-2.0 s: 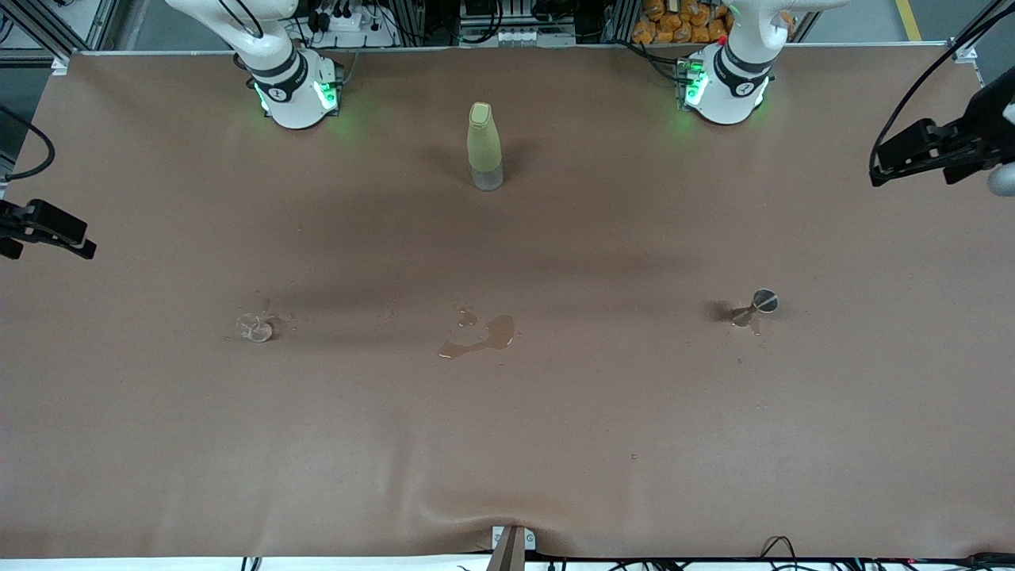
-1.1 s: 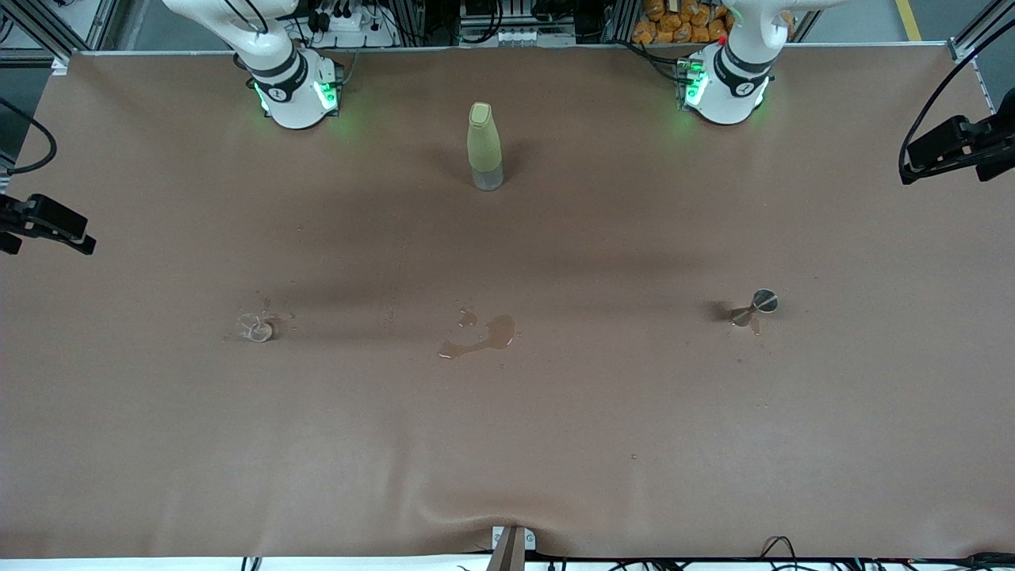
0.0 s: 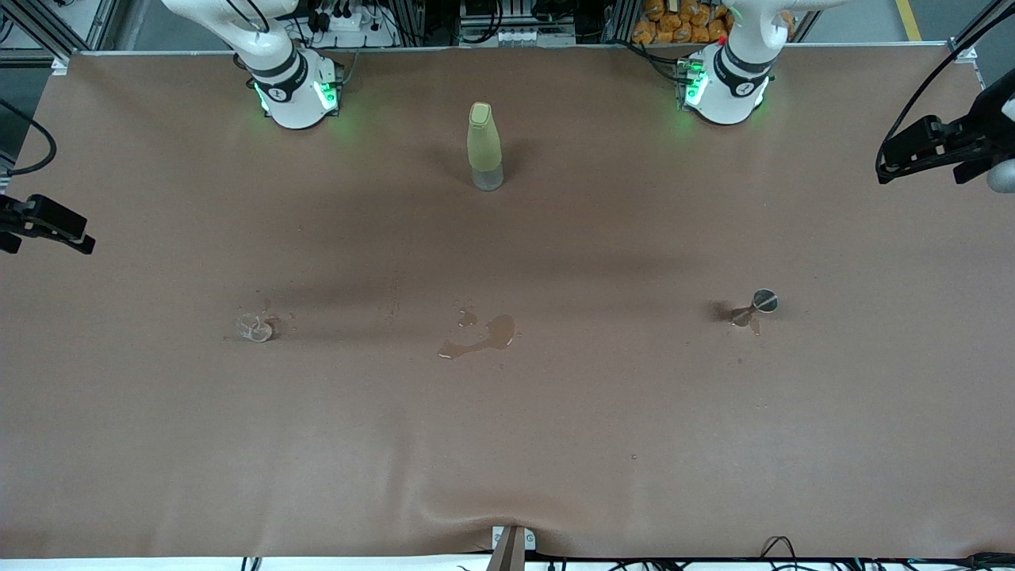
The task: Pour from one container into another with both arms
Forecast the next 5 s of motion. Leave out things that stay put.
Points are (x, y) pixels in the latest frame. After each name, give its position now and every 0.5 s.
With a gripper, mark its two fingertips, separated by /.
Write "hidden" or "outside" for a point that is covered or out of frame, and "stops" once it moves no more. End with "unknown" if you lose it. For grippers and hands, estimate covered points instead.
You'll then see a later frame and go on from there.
robot's left gripper: (876, 173)/(946, 172) (869, 173)/(940, 180) (886, 197)/(952, 214) (889, 203)/(949, 236) (912, 223)/(945, 272) (886, 255)/(901, 304) (854, 269)/(858, 319) (825, 280)/(827, 327) (804, 283)/(803, 328) (774, 284)/(773, 327) (758, 290)/(756, 333)
robot's right gripper: (22, 248)/(90, 248) (22, 242)/(90, 242) (24, 241)/(92, 239) (5, 244)/(76, 227) outside/(24, 199) outside/(14, 198) (22, 268)/(44, 213) (104, 294)/(119, 245) (154, 317)/(165, 273) (190, 330)/(201, 291) (215, 332)/(228, 295)

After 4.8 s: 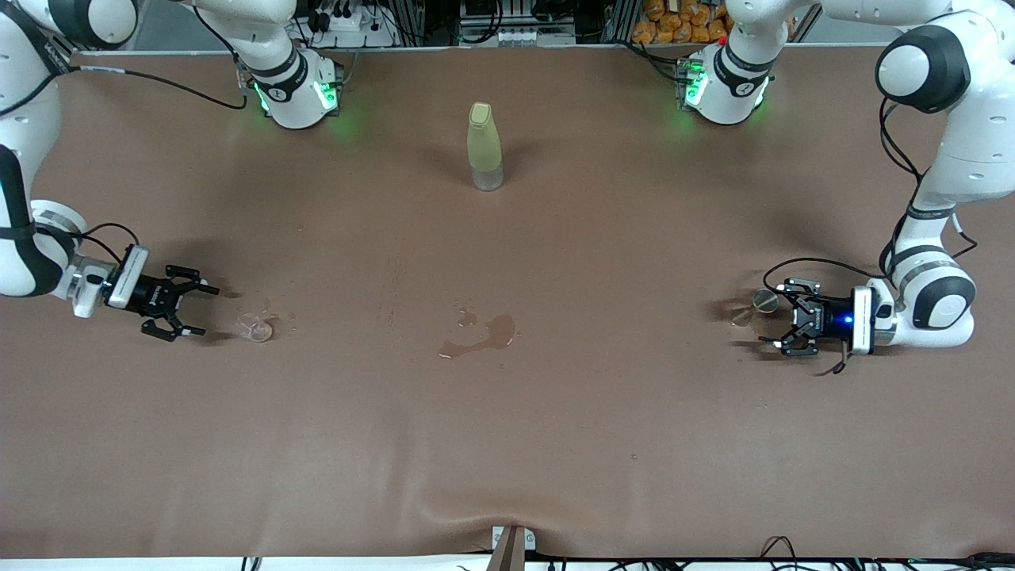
small clear glass: (255, 328) (255, 328) (255, 328) (255, 328) (255, 328) (257, 330) (260, 333) (261, 332) (270, 331) (278, 325) (274, 311)
metal jigger: (755, 308) (754, 310) (753, 312) (753, 314) (753, 318) (753, 319) (765, 334) (720, 349) (660, 353) (574, 344) (501, 329)
robot's left gripper: (761, 290)/(759, 333) (756, 293)/(755, 336) (746, 296)/(744, 335) (745, 298)/(744, 333) (744, 304)/(743, 327) (743, 308)/(743, 320) (751, 325)/(751, 335) (707, 349)/(707, 360) (641, 344)/(641, 354) (560, 341)/(560, 352) (490, 325)/(490, 335)
robot's right gripper: (207, 332)/(220, 294) (223, 332)/(238, 295) (229, 339)/(247, 302) (231, 345)/(251, 308) (246, 351)/(265, 315) (262, 359)/(282, 322) (270, 357)/(286, 327) (281, 346)/(284, 340) (291, 344)/(294, 337) (306, 335)/(308, 327) (298, 315)/(299, 306)

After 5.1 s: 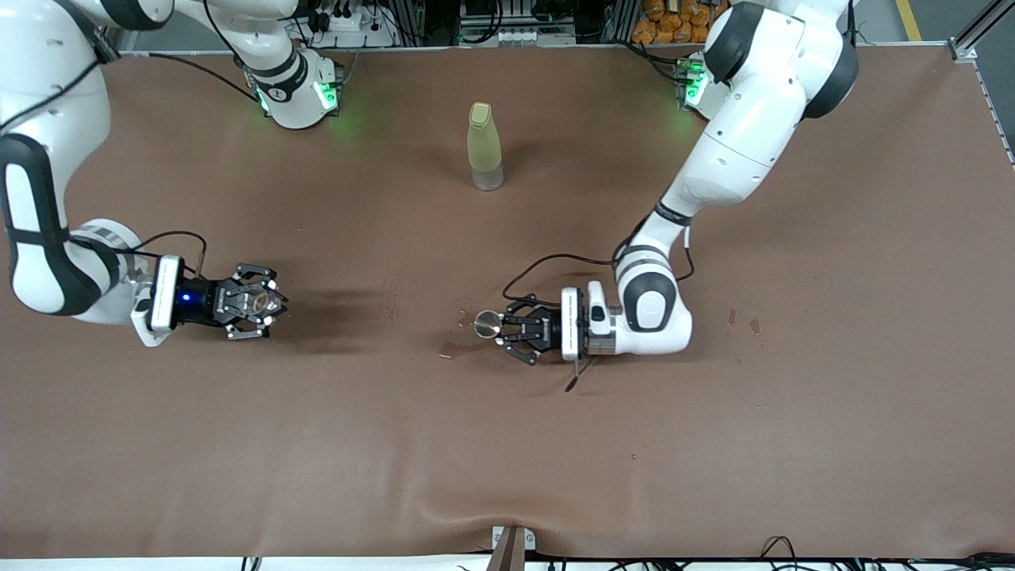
small clear glass: (270, 305) (282, 276) (320, 263) (373, 254) (404, 250) (430, 245) (448, 239) stops
metal jigger: (489, 325) (447, 299) (439, 292) (435, 290) (435, 290) (435, 290) (436, 291) (440, 295) (443, 294) stops
robot's left gripper: (479, 322)/(478, 332) (436, 299)/(436, 309) (431, 291)/(430, 301) (425, 290)/(425, 300) (425, 290)/(425, 300) (425, 290)/(425, 300) (428, 294)/(428, 303) (431, 297)/(431, 307) (432, 296)/(432, 305) stops
robot's right gripper: (294, 307)/(295, 297) (309, 277)/(310, 267) (350, 263)/(350, 253) (403, 257)/(404, 248) (437, 253)/(438, 244) (462, 249)/(463, 241) (479, 245)/(480, 236) (477, 245)/(478, 236) (477, 241)/(477, 232) stops

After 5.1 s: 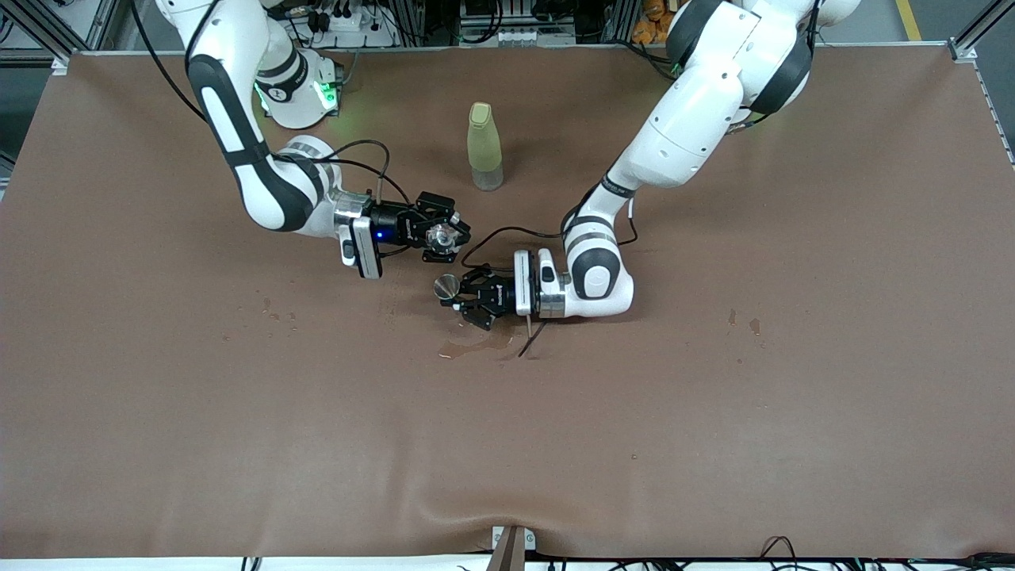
small clear glass: (446, 238) (449, 236) (451, 234) (452, 233) (453, 233) (454, 233) (455, 232) (456, 232) (456, 232) (410, 235) (321, 241)
metal jigger: (447, 290) (446, 287) (452, 283) (452, 280) (454, 278) (456, 275) (458, 272) (460, 270) (462, 268) (486, 285) (529, 319)
robot's left gripper: (438, 291)/(438, 301) (437, 289)/(437, 298) (443, 284)/(442, 293) (443, 282)/(443, 291) (444, 279)/(444, 289) (448, 275)/(448, 285) (446, 271)/(446, 280) (452, 270)/(452, 280) (452, 268)/(452, 277) (453, 270)/(452, 279) (487, 311)/(488, 321)
robot's right gripper: (480, 236)/(480, 228) (483, 232)/(483, 225) (486, 230)/(485, 223) (489, 226)/(488, 220) (490, 224)/(489, 219) (491, 223)/(489, 219) (492, 223)/(490, 220) (492, 222)/(490, 221) (492, 224)/(490, 223) (474, 228)/(473, 223) (362, 247)/(362, 238)

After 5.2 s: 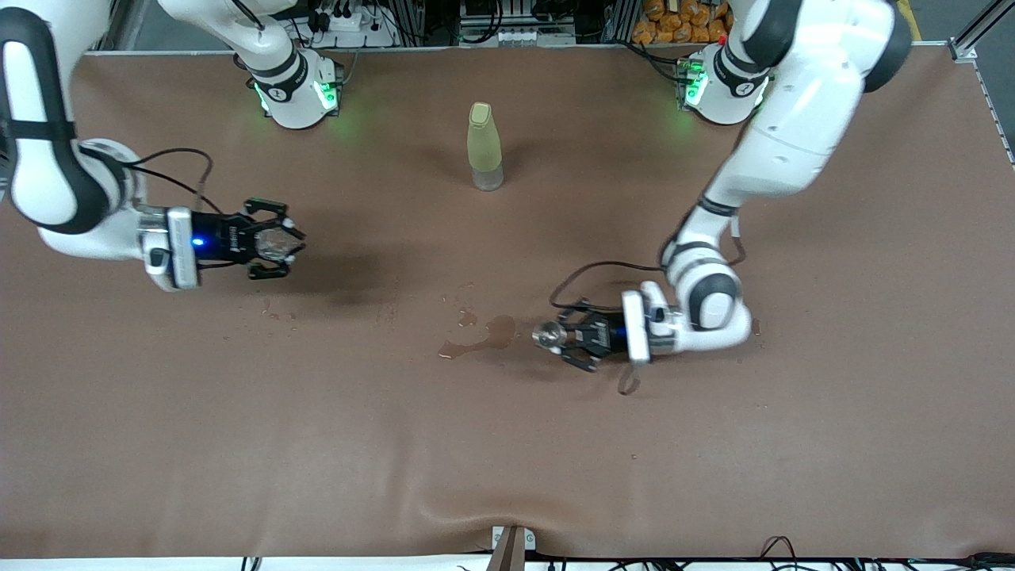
small clear glass: (281, 244) (209, 242) (205, 260) (221, 270) (241, 279) (260, 285) (273, 289) stops
metal jigger: (549, 335) (674, 327) (753, 312) stops
robot's left gripper: (535, 332)/(537, 343) (656, 323)/(656, 333) (745, 306)/(746, 316) (741, 306)/(743, 316) (742, 304)/(743, 313) (740, 299)/(742, 317) (739, 297)/(742, 319) (758, 293)/(761, 321) (779, 278)/(778, 306) (841, 273)/(840, 304) (904, 246)/(917, 288)
robot's right gripper: (316, 245)/(315, 236) (244, 250)/(245, 241) (231, 266)/(233, 258) (251, 278)/(253, 270) (267, 284)/(269, 277) (288, 291)/(289, 284) (299, 295)/(299, 288) (302, 301)/(303, 289) (293, 315)/(298, 278) (270, 320)/(273, 281) (211, 321)/(216, 279)

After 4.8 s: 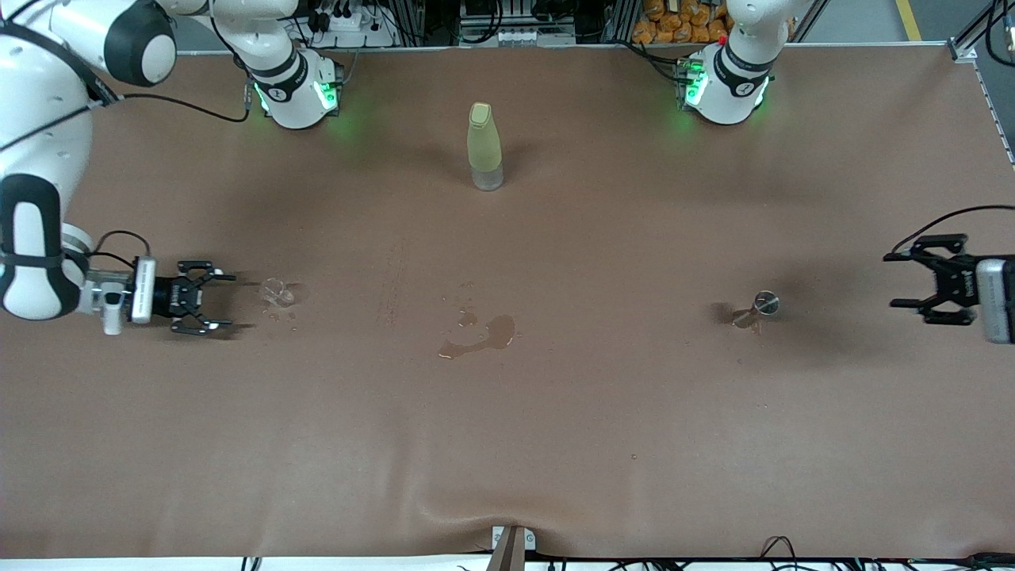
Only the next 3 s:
robot's left gripper: (885, 254)/(894, 295) (918, 240)/(942, 278) (910, 233)/(951, 263) (922, 216)/(981, 233) (881, 208)/(949, 212) (866, 189)/(934, 187) (861, 194)/(927, 192)
robot's right gripper: (232, 321)/(236, 280) (158, 313)/(170, 270) (84, 275)/(115, 238) (67, 227)/(116, 203) (76, 194)/(134, 178) (70, 189)/(130, 176) (57, 194)/(120, 183)

